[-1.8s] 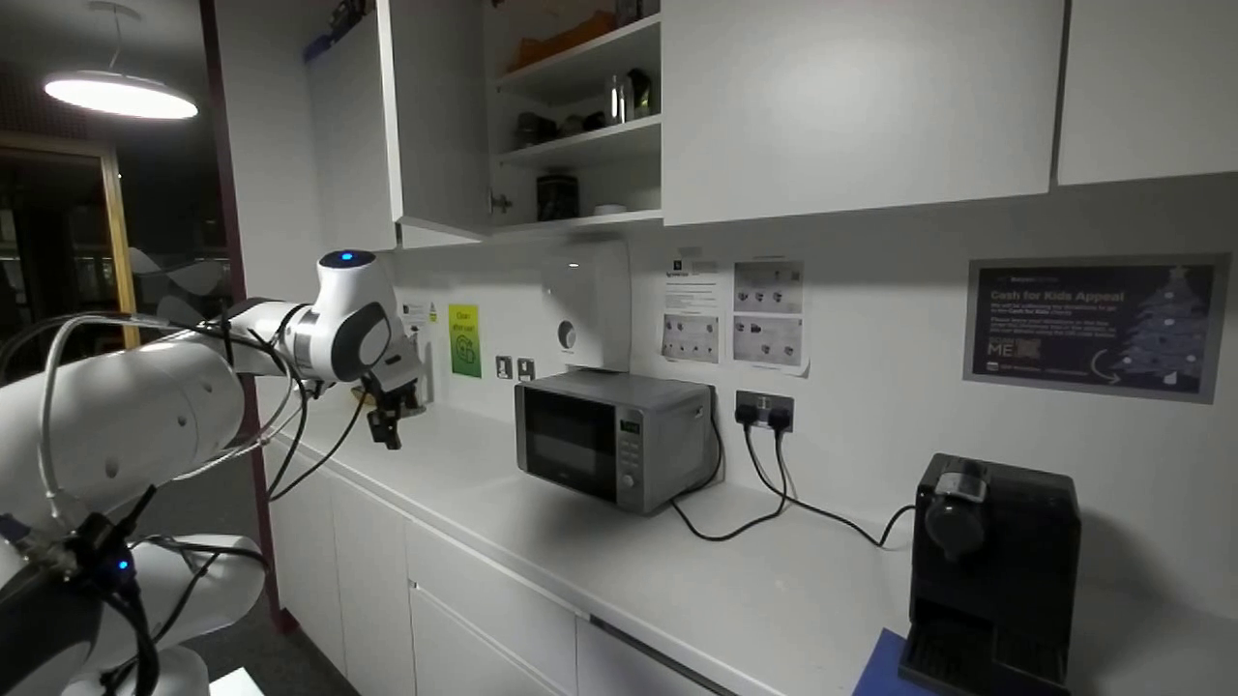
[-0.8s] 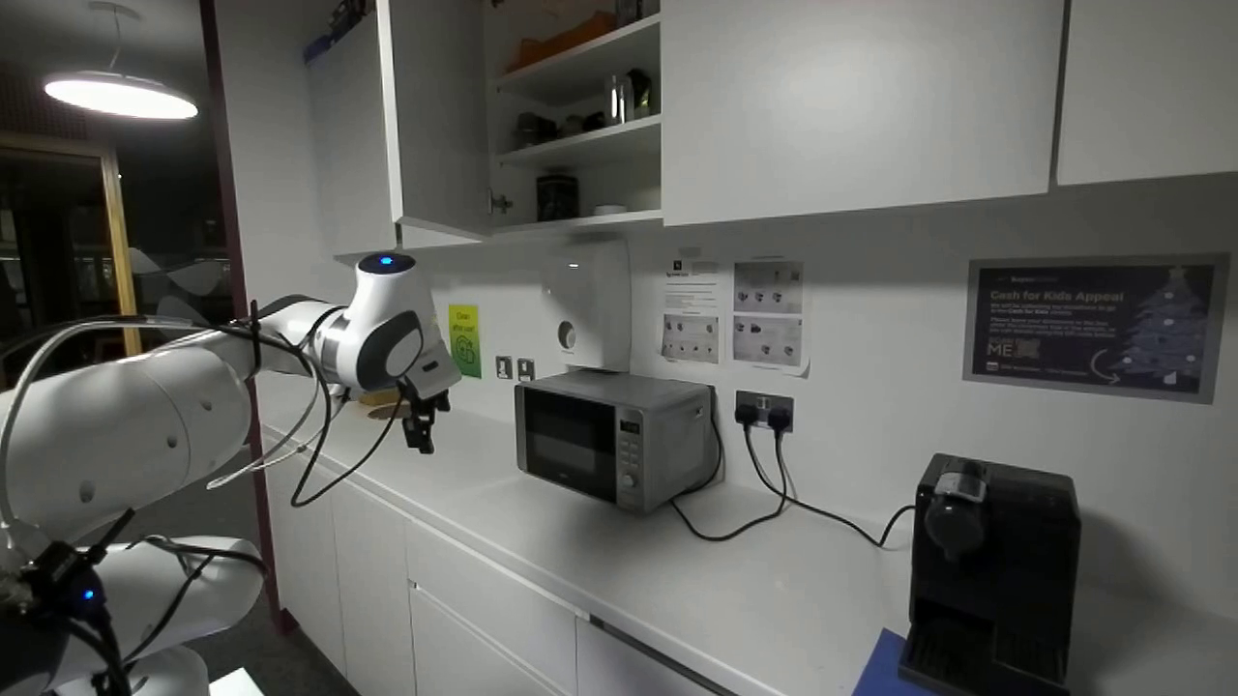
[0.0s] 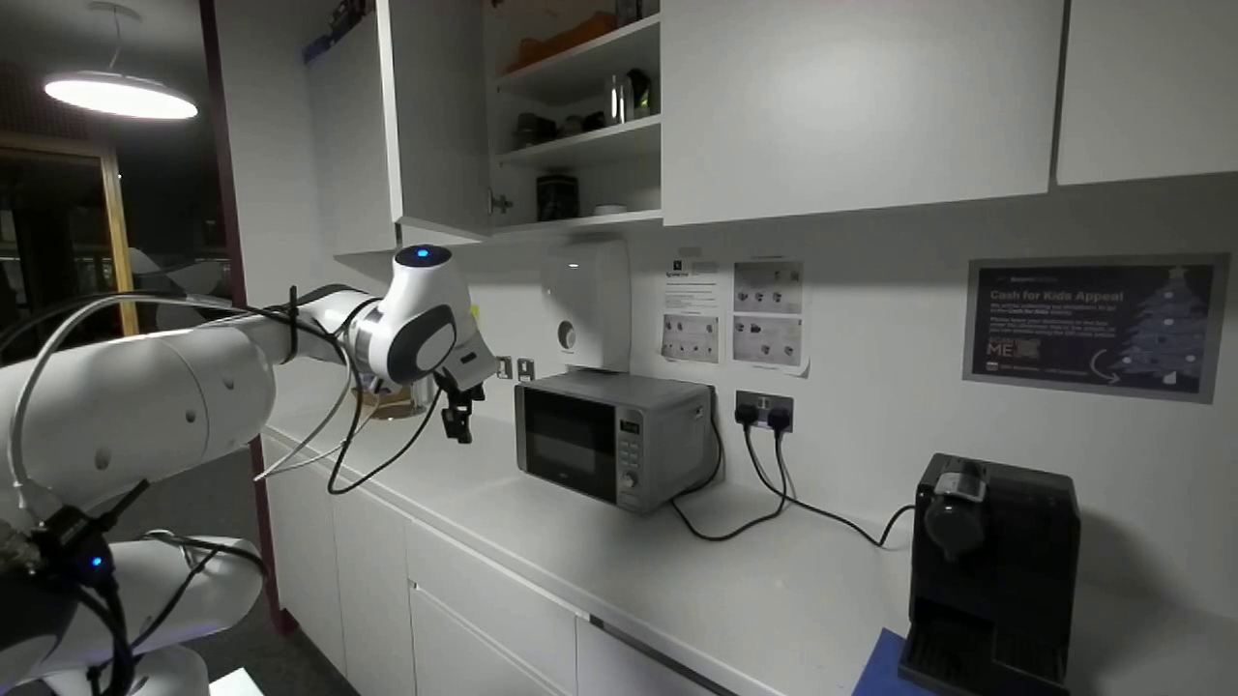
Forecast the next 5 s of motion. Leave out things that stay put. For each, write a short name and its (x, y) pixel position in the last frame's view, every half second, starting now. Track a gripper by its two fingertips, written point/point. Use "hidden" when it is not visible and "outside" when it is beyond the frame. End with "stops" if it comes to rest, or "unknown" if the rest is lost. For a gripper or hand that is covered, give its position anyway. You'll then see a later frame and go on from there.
gripper: (469, 442)/(481, 402) (488, 444)/(499, 403) (496, 437)/(506, 395) (495, 439)/(507, 397) (518, 434)/(528, 392) (542, 432)/(550, 390) (559, 425)/(562, 382) (584, 409)/(583, 367) (598, 390)/(594, 349) (608, 361)/(602, 320) (609, 339)/(603, 298)

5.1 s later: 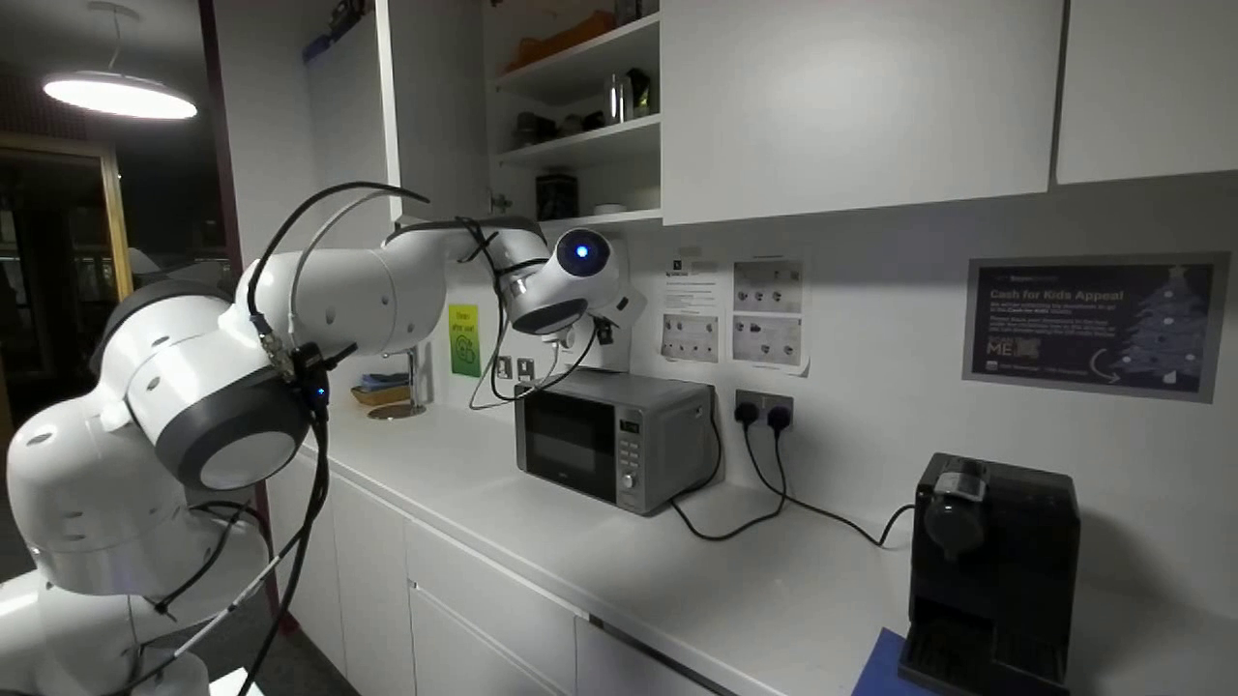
gripper: (609, 336)/(602, 295) (599, 320)/(592, 280) (579, 304)/(569, 264) (558, 285)/(545, 247) (541, 275)/(525, 236) (532, 268)/(515, 229) (532, 269)/(515, 230) (527, 267)/(509, 230) (526, 257)/(506, 221) (524, 247)/(501, 211) (518, 237)/(494, 202)

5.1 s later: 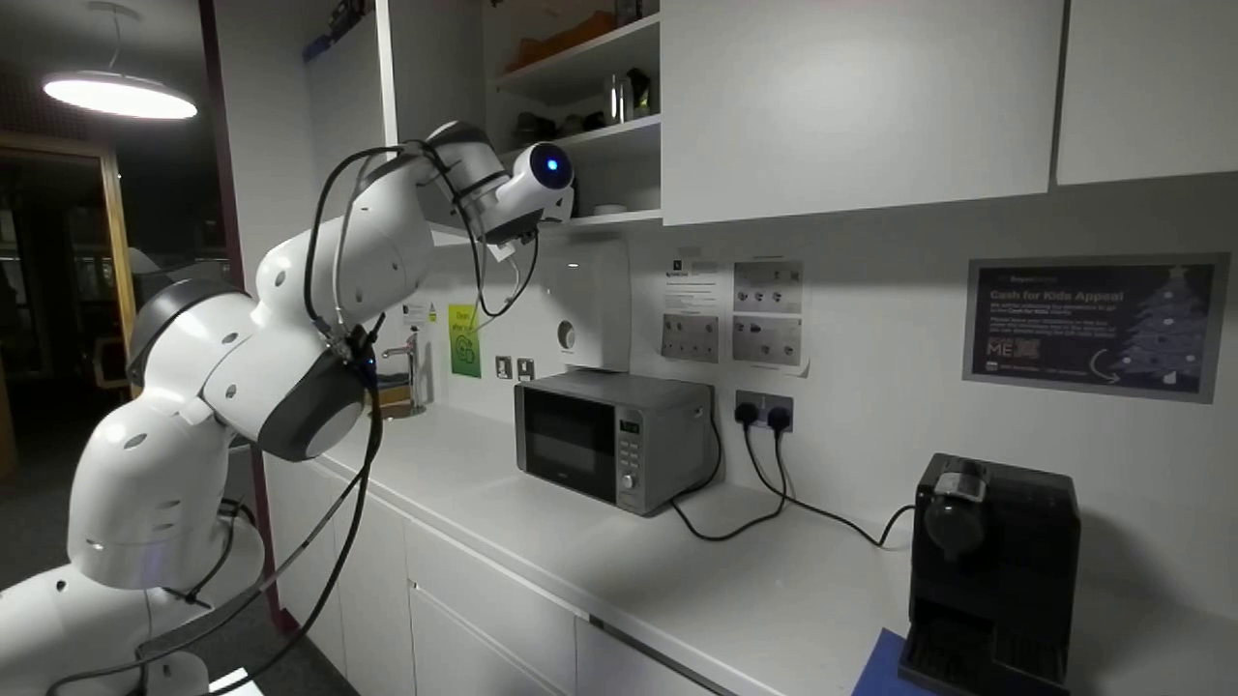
white cabinet door: (437, 114) (437, 114) (437, 114) (437, 114) (437, 114) (434, 114) (430, 114) (423, 114) (414, 114) stops
gripper: (517, 236)/(493, 201) (505, 230)/(480, 194) (496, 226)/(471, 189) (484, 223)/(459, 186) (475, 222)/(450, 185) (467, 220)/(442, 183) (458, 218)/(434, 180) (450, 216)/(426, 178) (438, 215)/(415, 177) stops

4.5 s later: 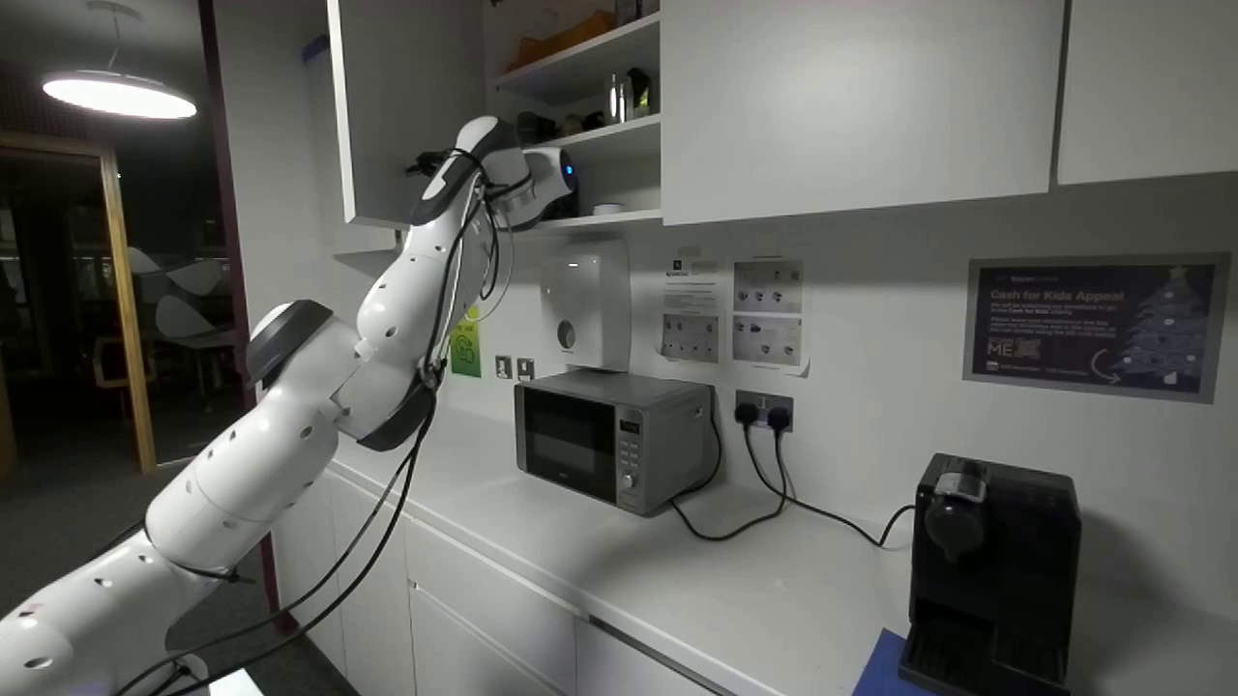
white cabinet door: (412, 114) (412, 114) (411, 114) (406, 114) (402, 114) (400, 114) (399, 114) (396, 114) (390, 114) stops
gripper: (433, 215)/(411, 178) (432, 215)/(411, 178) (431, 215)/(410, 178) (427, 217)/(406, 180) (423, 221)/(403, 184) (423, 222)/(404, 186) (424, 224)/(404, 188) (423, 228)/(403, 192) (418, 235)/(398, 200) (413, 238)/(394, 203) (408, 242)/(389, 208)

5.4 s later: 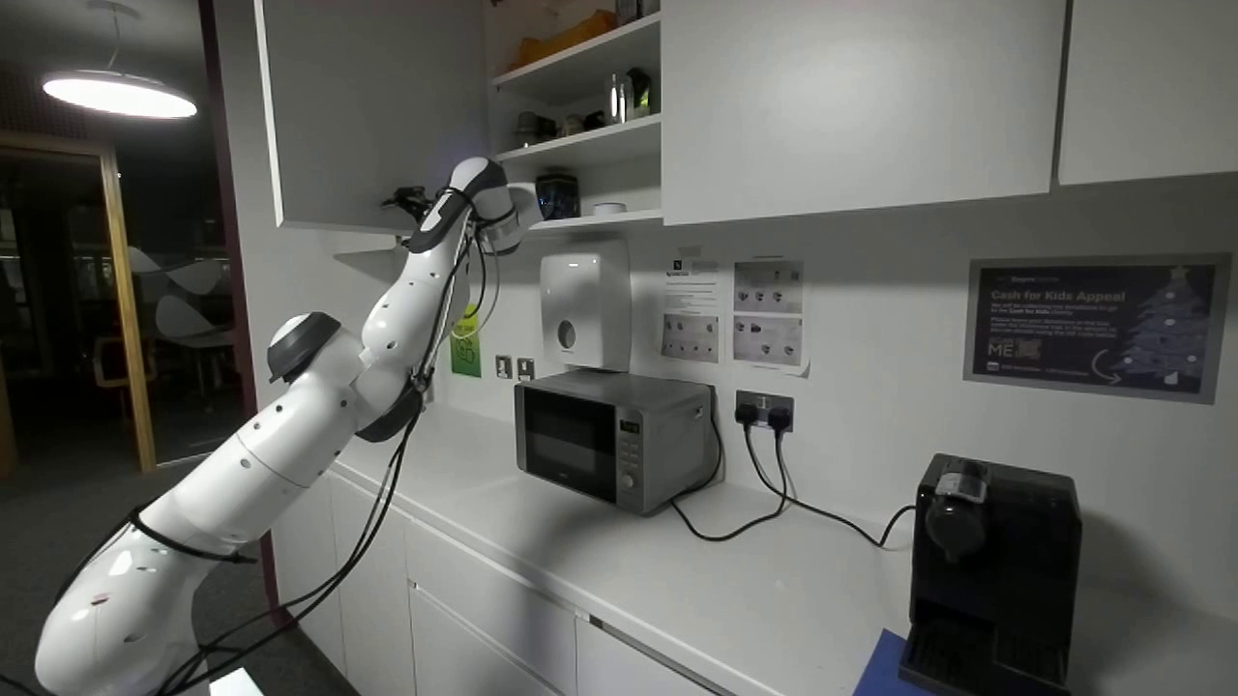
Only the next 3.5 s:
gripper: (403, 245)/(384, 210) (402, 248)/(383, 214) (406, 255)/(386, 221) (436, 265)/(413, 232) (463, 273)/(440, 241) (476, 293)/(454, 266) (459, 302)/(437, 276) (451, 310)/(428, 289)

